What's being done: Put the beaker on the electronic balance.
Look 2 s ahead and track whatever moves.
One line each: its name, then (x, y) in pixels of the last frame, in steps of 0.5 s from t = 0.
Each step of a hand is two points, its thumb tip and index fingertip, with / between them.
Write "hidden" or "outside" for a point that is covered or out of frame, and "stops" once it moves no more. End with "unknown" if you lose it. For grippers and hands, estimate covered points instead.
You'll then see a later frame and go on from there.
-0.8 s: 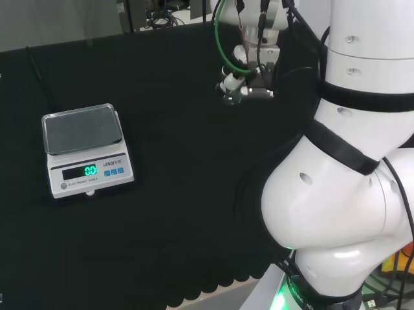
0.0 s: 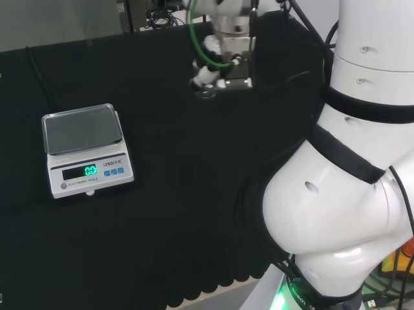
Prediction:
small clear glass beaker: (206, 87) (144, 96) (96, 108) (92, 118) (89, 126)
five-fingered robot hand: (193, 85)/(200, 72) (132, 96)/(136, 81) (85, 110)/(87, 95) (80, 120)/(83, 105) (77, 128)/(79, 112)

